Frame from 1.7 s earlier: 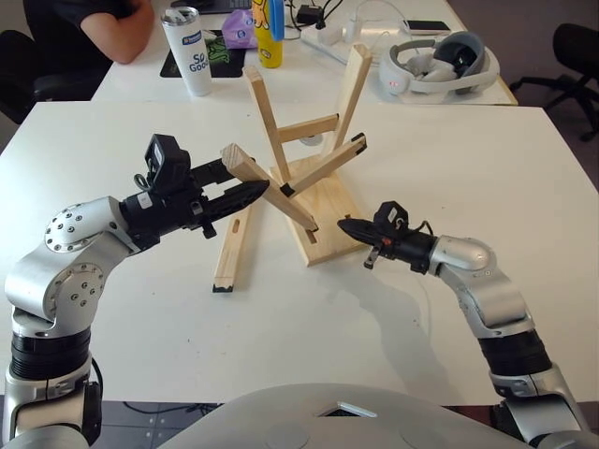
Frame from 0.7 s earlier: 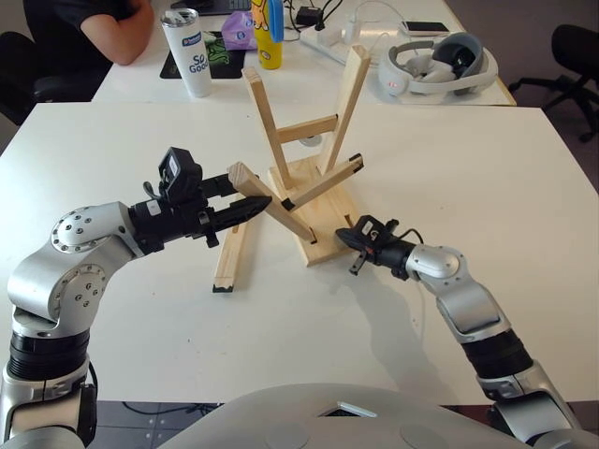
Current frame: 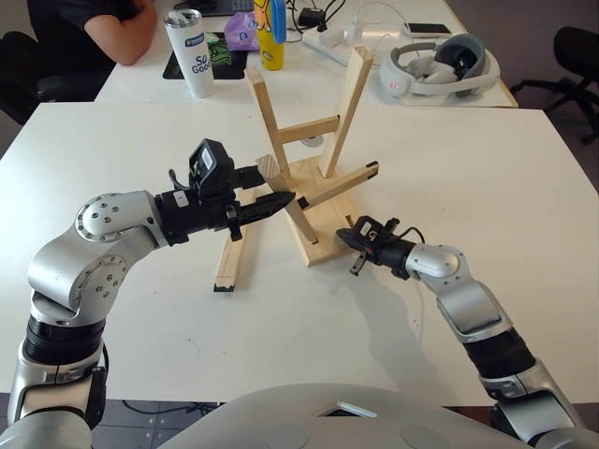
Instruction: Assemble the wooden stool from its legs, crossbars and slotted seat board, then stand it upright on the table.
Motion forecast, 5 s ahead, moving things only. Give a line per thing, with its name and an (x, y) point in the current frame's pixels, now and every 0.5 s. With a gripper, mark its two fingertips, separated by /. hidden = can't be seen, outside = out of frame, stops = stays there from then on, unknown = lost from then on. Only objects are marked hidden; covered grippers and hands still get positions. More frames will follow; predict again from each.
wooden leg with crossbar: (306, 193) (309, 194) (313, 195) (315, 196) (317, 197) (316, 196) (314, 195) (303, 195) (291, 195) (284, 194) (281, 192)
left gripper: (296, 195)/(277, 171) (302, 195)/(283, 172) (308, 195)/(290, 173) (311, 198)/(293, 175) (315, 202)/(297, 178) (313, 200)/(296, 176) (310, 197)/(293, 173) (288, 212)/(266, 189) (266, 228)/(239, 204) (252, 239)/(223, 218) (251, 244)/(223, 230)
right gripper: (335, 232)/(342, 229) (334, 234)/(341, 231) (333, 236)/(340, 233) (332, 239)/(338, 235) (331, 240)/(338, 236) (330, 240)/(337, 236) (328, 239)/(335, 236) (320, 241)/(327, 237) (311, 242)/(318, 239) (307, 242)/(314, 239) (308, 240)/(314, 237)

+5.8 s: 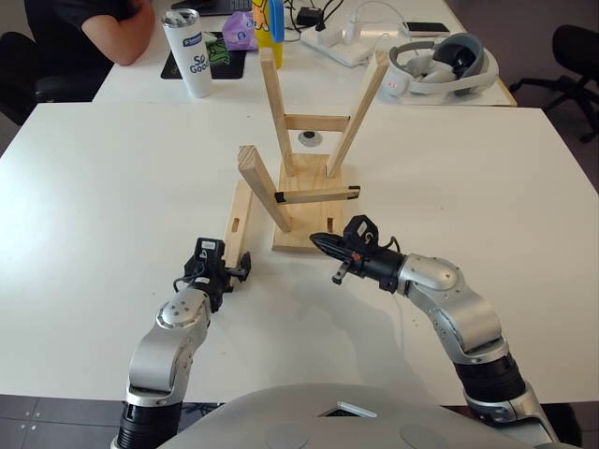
slotted wooden leg: (233, 236) (217, 234) (106, 118) (183, 70) (261, 22) (298, 14) (309, 33) (317, 45) (323, 50) (321, 52) (319, 54)
left gripper: (248, 252)/(223, 249) (223, 251)/(203, 246) (124, 151)/(89, 151) (180, 109)/(153, 96) (237, 66)/(218, 41) (257, 63)/(242, 30) (252, 85)/(240, 49) (250, 99)/(239, 62) (250, 105)/(240, 68) (249, 109)/(239, 70) (248, 97)/(239, 60)
right gripper: (310, 237)/(314, 234) (321, 252)/(331, 237) (364, 254)/(385, 230) outside outside outside (356, 13)/(388, 16) (353, 19)/(385, 22) (349, 29)/(379, 31) (350, 27)/(379, 29) (353, 21)/(382, 23)

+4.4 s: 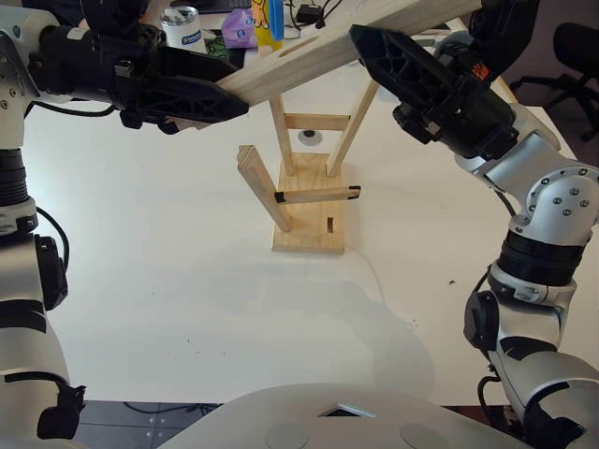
wooden stool seat with two legs and crossbar: (313, 159) (313, 159) (313, 159) (313, 159) (313, 159) (310, 155) (309, 152) (309, 152) (309, 150) (307, 148) (301, 144)
wooden leg with crossbar: (278, 189) (278, 189) (278, 189) (278, 189) (278, 189) (265, 175) (256, 166) (254, 166) (255, 165) (255, 163) (248, 157)
slotted wooden leg: (322, 51) (318, 58) (323, 40) (406, 52) (489, 64) (463, 112) (432, 149) (393, 171) (372, 179) (361, 177) (352, 173)
left gripper: (249, 108)/(240, 69) (249, 113)/(239, 74) (243, 30)/(239, 2) (251, 109)/(238, 70) (259, 187)/(238, 138) (242, 167)/(217, 121) (233, 155)/(205, 110) (235, 154)/(207, 110) (236, 155)/(207, 111) (235, 158)/(205, 116) (234, 162)/(204, 122)
right gripper: (350, 27)/(379, 29) (348, 26)/(378, 28) (374, 0)/(397, 2) (444, 21)/(467, 22) (514, 41)/(537, 42) (474, 97)/(501, 95) (434, 141)/(463, 135) (393, 167)/(421, 156) (370, 179)/(396, 164) (355, 180)/(380, 163) (347, 177)/(372, 159)

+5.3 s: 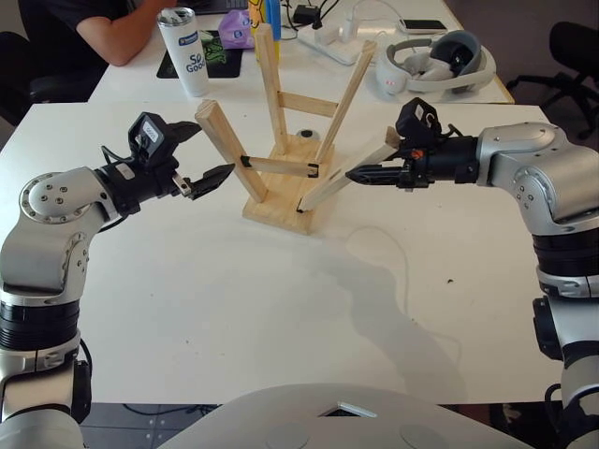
wooden stool seat with two legs and crossbar: (297, 140) (289, 140) (282, 140) (277, 140) (277, 139) (277, 139) (275, 139) (274, 139) (270, 139) (265, 137) (259, 136)
wooden leg with crossbar: (241, 152) (235, 155) (229, 158) (226, 159) (226, 157) (226, 157) (224, 157) (222, 158) (218, 157) (212, 156) (206, 154)
slotted wooden leg: (348, 170) (338, 168) (327, 165) (322, 163) (325, 163) (326, 167) (322, 168) (317, 167) (310, 165) (300, 161) (290, 157)
left gripper: (235, 165)/(203, 125) (235, 166)/(200, 130) (234, 167)/(196, 134) (231, 175)/(192, 146) (224, 194)/(186, 169) (266, 206)/(239, 196) (270, 208)/(251, 202) (262, 209)/(248, 203) (256, 209)/(246, 202) stops
right gripper: (345, 174)/(371, 155) (334, 172)/(358, 151) (323, 170)/(346, 147) (318, 168)/(340, 145) (321, 167)/(343, 144) (321, 172)/(344, 149) (317, 172)/(339, 149) (312, 171)/(332, 147) (305, 169)/(323, 145) (294, 166)/(311, 142) (284, 163)/(299, 138)

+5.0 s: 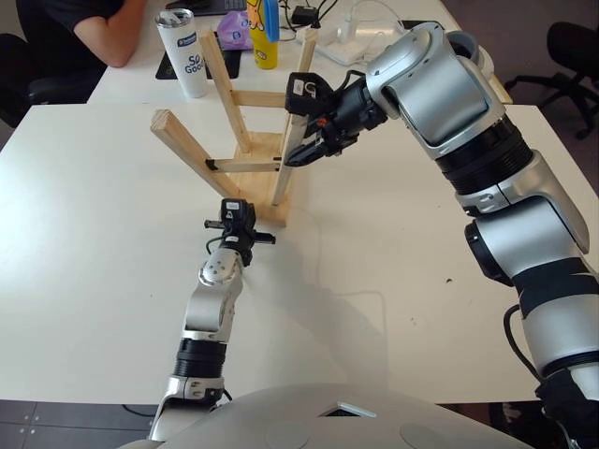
wooden stool seat with two legs and crossbar: (259, 136) (257, 135) (255, 134) (272, 131) (299, 128) (299, 128) (299, 128) (299, 128) (297, 125) (293, 121) (292, 123)
wooden leg with crossbar: (206, 154) (204, 152) (207, 151) (244, 155) (301, 163) (301, 163) (301, 163) (301, 163) (297, 151) (291, 137) (287, 132)
slotted wooden leg: (290, 157) (287, 156) (289, 155) (298, 170) (304, 208) (304, 208) (304, 208) (304, 208) (310, 201) (318, 192) (331, 186)
left gripper: (255, 205)/(243, 199) (253, 205)/(242, 199) (250, 205)/(238, 200) (229, 216)/(216, 214) (195, 222)/(183, 223) (195, 199)/(184, 201) (214, 157)/(205, 153) (234, 162)/(213, 159) (238, 164)/(218, 164) (239, 165)/(223, 169) (246, 175)/(232, 181)
right gripper: (284, 163)/(299, 138) (281, 162)/(297, 137) (283, 163)/(299, 136) (309, 143)/(328, 120) (351, 143)/(373, 132) (392, 140)/(417, 133) (364, 195)/(387, 185) (345, 195)/(365, 184) (360, 166)/(378, 160) (384, 131)/(398, 129) (408, 104)/(419, 105)

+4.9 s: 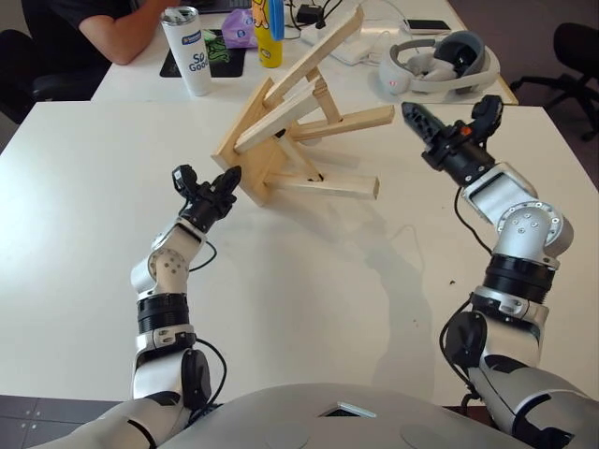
wooden stool seat with two legs and crossbar: (290, 118) (299, 143) (307, 166) (310, 175) (314, 173) (316, 167) (314, 166) (311, 165) (311, 164) (313, 165) (315, 166)
wooden leg with crossbar: (286, 125) (291, 157) (268, 184) (252, 195) (264, 197) (285, 202) (280, 198) (275, 193) (273, 190) stops
slotted wooden leg: (324, 185) (361, 187) (360, 203) (349, 212) (363, 209) (385, 194) (378, 192) (371, 191) stops
left gripper: (240, 166)/(226, 173) (270, 211)/(256, 215) (281, 251)/(263, 253) (239, 307)/(222, 293) (262, 239)/(241, 228) (265, 259)/(244, 242) (280, 250)/(263, 238) (296, 241)/(283, 233) (303, 237)/(291, 230) (305, 235)/(292, 229) (308, 234)/(295, 227)
right gripper: (403, 103)/(415, 104) (425, 106)/(437, 109) (428, 132)/(441, 135) (394, 223)/(418, 220) (342, 249)/(348, 245) (358, 232)/(366, 229) (373, 211)/(382, 205) (387, 190)/(397, 181) outside outside (368, 22)/(388, 25)

